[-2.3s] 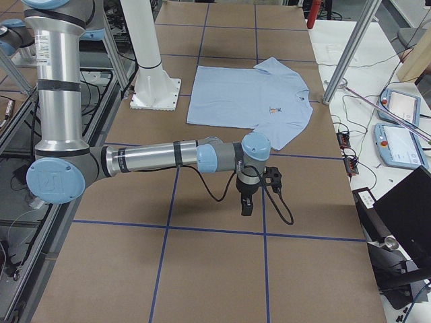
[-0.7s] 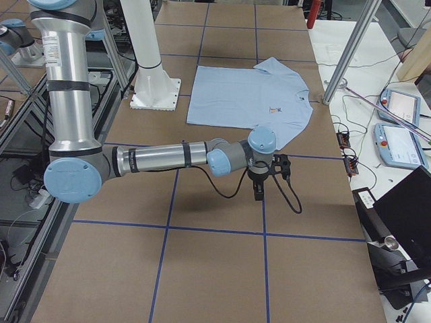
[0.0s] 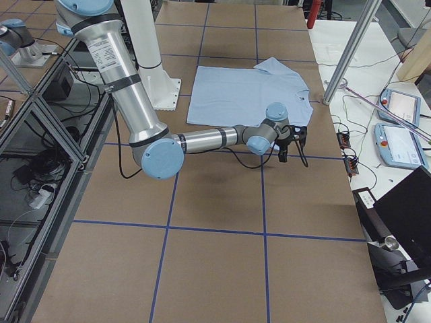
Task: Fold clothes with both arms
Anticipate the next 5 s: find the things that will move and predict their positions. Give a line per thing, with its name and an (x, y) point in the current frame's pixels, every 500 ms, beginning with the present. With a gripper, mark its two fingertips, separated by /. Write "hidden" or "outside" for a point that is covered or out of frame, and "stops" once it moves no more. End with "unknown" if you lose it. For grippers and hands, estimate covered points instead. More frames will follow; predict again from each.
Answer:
robot's left gripper: outside outside/(254, 1) outside/(253, 1) outside/(253, 0) outside/(253, 0) outside/(253, 0) outside/(253, 0) outside/(253, 0) outside/(256, 4) (264, 28)/(262, 30) (271, 46)/(270, 50)
robot's right gripper: (287, 145)/(285, 161) (290, 138)/(286, 153) (285, 141)/(281, 154) (282, 145)/(280, 153) (280, 148)/(278, 153) (278, 144)/(278, 144) (283, 114)/(283, 114) (288, 105)/(287, 105) (285, 94)/(282, 104) (281, 94)/(276, 109) (270, 95)/(265, 112)

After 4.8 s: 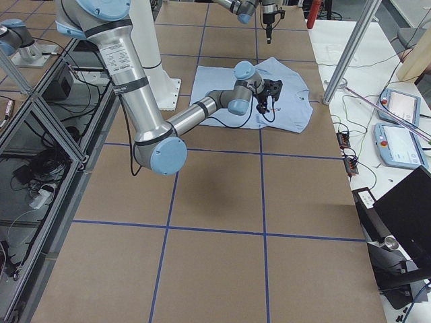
robot's left gripper: (269, 40)/(269, 44) (271, 51)/(270, 56) (272, 55)/(271, 59) (271, 56)/(271, 59) (271, 57)/(271, 60) (271, 58)/(270, 61) (272, 60)/(271, 61) (270, 66)/(270, 66) (269, 81)/(269, 81) (269, 82)/(270, 83) (252, 75)/(255, 74)
robot's right gripper: (273, 95)/(268, 111) (267, 97)/(262, 114) (266, 97)/(262, 114) (266, 98)/(262, 114) (266, 98)/(262, 114) (267, 98)/(262, 115) (267, 97)/(262, 114) (267, 96)/(262, 113) (266, 98)/(261, 115) (266, 98)/(261, 115) (246, 93)/(240, 109)

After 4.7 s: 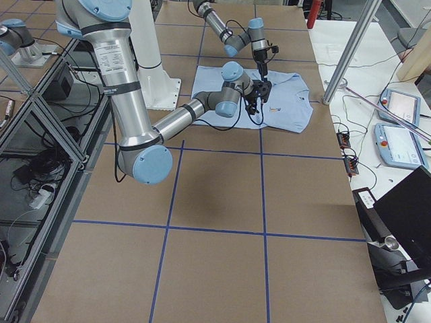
robot's left gripper: (264, 81)/(266, 83) (246, 68)/(249, 67) (236, 55)/(238, 52) (236, 54)/(237, 52) (236, 54)/(237, 51) (235, 53)/(236, 51) (235, 53)/(236, 51) (235, 53)/(236, 51) (232, 54)/(234, 52) (218, 57)/(221, 59) (207, 62)/(209, 66)
robot's right gripper: (263, 96)/(258, 112) (230, 95)/(224, 110) (197, 102)/(190, 114) (193, 109)/(185, 121) (194, 113)/(186, 123) (193, 115)/(187, 124) (192, 118)/(189, 123) (190, 122)/(190, 122) (191, 116)/(191, 116) stops

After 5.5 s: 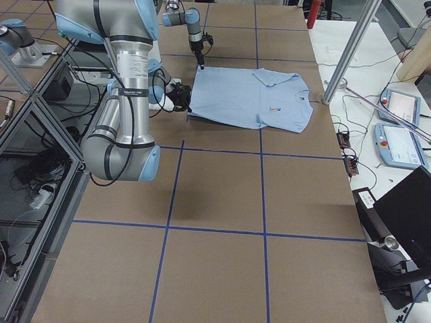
light blue t-shirt: (250, 98) (250, 98) (250, 98) (249, 98) (249, 97) (248, 96) (254, 97) (262, 99) (269, 100) (272, 100) (273, 100)
robot's left gripper: (200, 65)/(203, 70) (200, 66)/(202, 71) (199, 67)/(201, 71) (199, 68)/(200, 71) (197, 68)/(197, 69) (195, 67)/(195, 67) (199, 63)/(199, 63) (230, 58)/(230, 58) (258, 60)/(258, 60) (273, 61)/(273, 61) (278, 65)/(278, 65)
robot's right gripper: (191, 112)/(191, 112) (191, 112)/(191, 112) (191, 112)/(191, 112) (191, 112)/(191, 112) (191, 111)/(191, 111) (190, 111)/(189, 111) (195, 105)/(195, 106) (227, 107)/(227, 108) (265, 116)/(265, 117) (284, 121)/(284, 121) (288, 123)/(288, 124)

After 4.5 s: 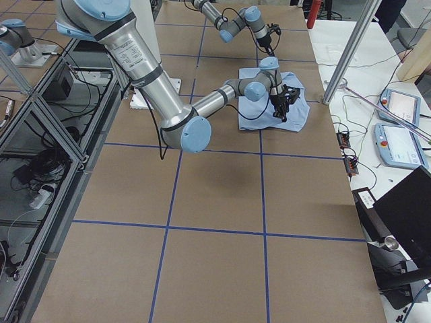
light blue t-shirt: (273, 100) (273, 100) (273, 100) (273, 100) (273, 100) (273, 100) (273, 100) (273, 100) (273, 100) (261, 105) (247, 110)
robot's right gripper: (285, 121)/(285, 122) (288, 124)/(288, 124) (290, 122)/(290, 123) (293, 123)/(292, 124) (293, 116)/(289, 123) (265, 116)/(258, 127) (253, 118)/(244, 129) (250, 121)/(242, 131) (248, 125)/(245, 128) (243, 124)/(242, 124) (204, 110)/(204, 110)

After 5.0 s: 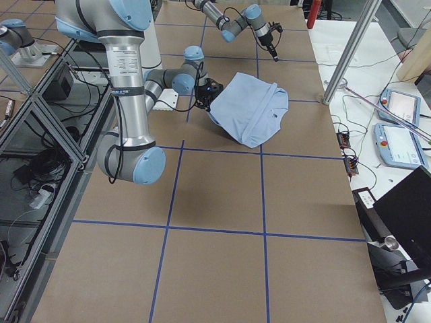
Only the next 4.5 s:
light blue t-shirt: (249, 110) (224, 116) (221, 116) (221, 116) (221, 116) (221, 116) (221, 116) (221, 116) (226, 114) (238, 107)
robot's left gripper: (276, 60)/(277, 62) (271, 60)/(272, 62) (250, 64)/(252, 66) (228, 73)/(230, 75) (227, 77)/(230, 79) (227, 78)/(230, 80) (228, 79)/(230, 81) (232, 78)/(233, 78) (253, 68)/(253, 69) (278, 75)/(278, 75)
robot's right gripper: (208, 111)/(207, 111) (173, 104)/(170, 107) (196, 88)/(185, 98) (222, 87)/(210, 98) (224, 88)/(212, 98) (224, 89)/(212, 100) (224, 91)/(213, 101) (225, 91)/(214, 102) (227, 88)/(215, 99) (230, 81)/(219, 93)

